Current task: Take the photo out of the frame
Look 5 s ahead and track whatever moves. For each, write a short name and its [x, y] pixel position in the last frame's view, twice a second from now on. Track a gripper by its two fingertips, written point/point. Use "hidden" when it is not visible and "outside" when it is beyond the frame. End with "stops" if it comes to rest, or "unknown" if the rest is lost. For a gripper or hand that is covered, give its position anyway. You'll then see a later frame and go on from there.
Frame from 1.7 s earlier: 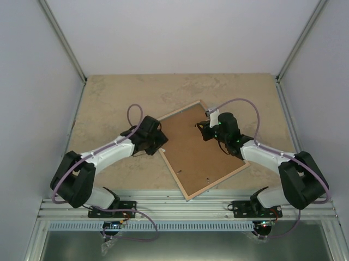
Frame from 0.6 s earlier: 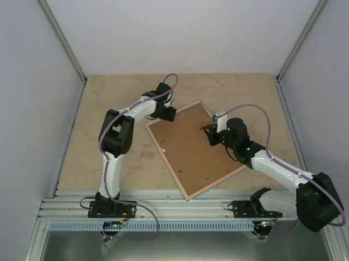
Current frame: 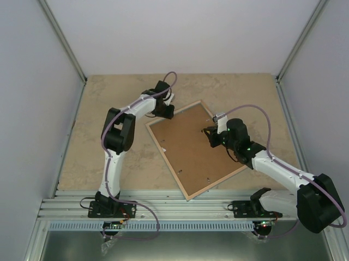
turquoise wooden picture frame: [196, 145] [199, 140] [202, 137] [205, 141] stops
brown backing board: [196, 145] [199, 140] [202, 137] [205, 141] stops
yellow-handled screwdriver: [206, 131] [203, 130] [199, 129] [187, 131] [179, 133] [175, 133] [172, 135] [172, 132] [171, 130] [173, 134] [172, 134]
robot's left gripper: [165, 115]/[172, 116] [164, 122]/[168, 122] [158, 136]/[161, 136] [160, 149]/[164, 148] [158, 147]/[164, 146] [160, 146]/[164, 145] stops
robot's right gripper: [205, 130]/[207, 128] [204, 129]/[206, 128] [198, 127]/[200, 126] [185, 129]/[188, 128] [178, 133]/[180, 132] [172, 132]/[175, 131] [170, 134]/[173, 133] [170, 132]/[173, 130] [170, 128]/[172, 127] [172, 133]/[174, 132] [170, 133]/[172, 131]

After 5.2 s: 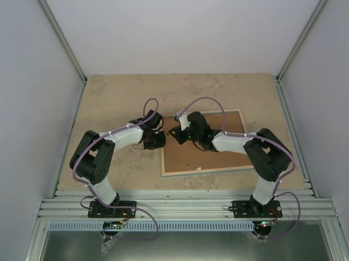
turquoise wooden picture frame: [206, 142] [206, 142] [206, 142] [201, 142] [197, 140] stops
brown backing board: [206, 142] [206, 142] [206, 142] [201, 142] [197, 140] stops
yellow-handled screwdriver: [172, 133] [171, 131] [176, 132] [186, 127] [201, 123] [228, 123] [256, 123] [257, 125] [254, 129] [254, 133] [255, 136]
robot's left gripper: [161, 146]/[164, 146] [161, 146]/[163, 146] [161, 146]/[163, 146] [160, 147]/[163, 146] [151, 146]/[154, 145] [141, 138]/[152, 135] [127, 132]/[143, 128] [126, 131]/[142, 128] [126, 131]/[142, 127] [127, 132]/[143, 128] [132, 135]/[148, 131]
robot's right gripper: [170, 131]/[172, 130] [170, 129]/[172, 128] [174, 130]/[176, 129] [177, 130]/[180, 129] [200, 119]/[203, 118] [236, 114]/[239, 115] [260, 120]/[261, 122] [258, 125]/[259, 128] [257, 126]/[257, 132] [257, 126]/[259, 135] [257, 132]/[263, 143]

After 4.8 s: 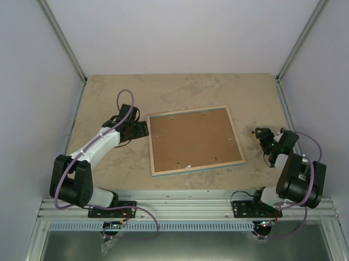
turquoise wooden picture frame: [195, 140] [195, 140] [195, 140] [195, 140] [195, 140] [195, 140] [195, 140] [195, 140] [195, 140] [192, 135] [190, 132]
brown backing board: [195, 140] [195, 140] [195, 140] [195, 140] [195, 140] [195, 140] [195, 140] [195, 140] [195, 140] [192, 135] [190, 132]
robot's left gripper: [130, 134]/[146, 130] [134, 139]/[150, 135] [136, 143]/[152, 138] [137, 144]/[153, 139] [138, 145]/[155, 140] [140, 145]/[156, 140] [143, 147]/[158, 143] [146, 153]/[156, 150] [150, 154]/[154, 153] [149, 147]/[152, 147] [145, 137]/[147, 136]
robot's right gripper: [257, 129]/[262, 140] [257, 133]/[266, 146] [258, 137]/[271, 150] [250, 139]/[267, 148] [246, 135]/[264, 142] [251, 125]/[268, 132] [237, 128]/[255, 132] [215, 139]/[232, 138] [203, 150]/[220, 145] [192, 156]/[207, 145] [181, 162]/[193, 145]

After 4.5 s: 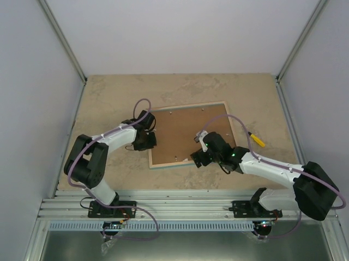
turquoise wooden picture frame: [192, 134] [190, 131] [189, 129] [187, 126] [188, 124] [190, 122] [185, 114] [179, 108] [172, 107] [165, 108] [167, 124]
sunflower photo with white border: hidden hidden hidden hidden hidden hidden hidden hidden hidden [164, 108] [166, 124]
brown backing board: [192, 134] [190, 131] [189, 129] [187, 126] [188, 124] [190, 122] [185, 114] [182, 108] hidden hidden hidden
robot's left gripper: [148, 147]/[151, 146] [145, 137]/[147, 136] [144, 135]/[147, 135] [144, 135]/[147, 134] [143, 132]/[146, 132] [141, 126]/[147, 125] [122, 108]/[137, 101] [104, 104]/[123, 93] [104, 107]/[122, 95] [108, 110]/[126, 99] [115, 119]/[133, 109]
robot's right gripper: [191, 156]/[206, 145] [181, 162]/[193, 146] [182, 159]/[190, 142] [183, 151]/[188, 139] [184, 147]/[186, 141] [185, 143]/[185, 139] [180, 135]/[181, 131] [173, 117]/[176, 113] [173, 102]/[177, 99] [187, 103]/[189, 102] [195, 121]/[197, 122]

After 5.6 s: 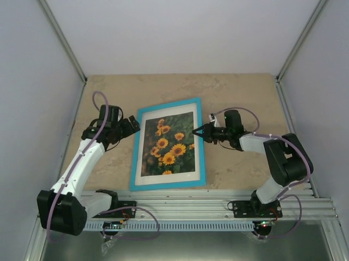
turquoise wooden picture frame: [168, 144] [161, 141] [155, 139] [157, 141] [157, 141] [157, 141] [155, 141] [154, 143] [157, 142] [173, 139] [188, 136]
sunflower photo with white border: [168, 144] [161, 141] [156, 139] [157, 141] [157, 141] [157, 141] [155, 141] [154, 143] stops
robot's left gripper: [121, 133]/[138, 124] [121, 137]/[138, 128] [115, 138]/[133, 129] [113, 139]/[131, 131] [112, 143]/[130, 137] [115, 144]/[130, 139] [118, 142]/[128, 139] [118, 143]/[123, 142] [116, 142]/[121, 141] [117, 139]/[122, 137] [145, 135]/[149, 133]
robot's right gripper: [193, 132]/[195, 134] [185, 131]/[187, 133] [181, 130]/[184, 132] [187, 132]/[194, 135] [186, 136]/[196, 136] [186, 140]/[194, 139] [185, 139]/[189, 139] [183, 138]/[187, 138] [181, 136]/[185, 136] [183, 132]/[187, 132] [211, 127]/[215, 127]

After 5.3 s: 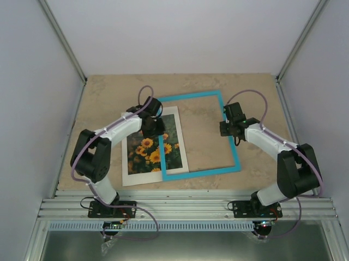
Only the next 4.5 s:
turquoise wooden picture frame: [196, 134] [212, 137] [218, 138] [223, 139] [224, 137] [223, 137] [222, 138] [223, 139] [225, 138] [226, 139]
robot's left gripper: [159, 135]/[163, 133] [177, 134]/[181, 133] [181, 137]/[185, 136] [185, 139]/[189, 138] [185, 140]/[190, 137] [182, 137]/[191, 134] [183, 138]/[191, 135] [184, 139]/[193, 136] [185, 139]/[194, 135] [187, 138]/[196, 135]
robot's right gripper: [224, 128]/[229, 128] [240, 133]/[244, 132] [243, 133]/[247, 132] [245, 133]/[252, 132] [242, 129]/[253, 128] [237, 127]/[252, 127] [237, 132]/[252, 132] [237, 132]/[253, 132] [236, 131]/[254, 131] [232, 130]/[251, 130]

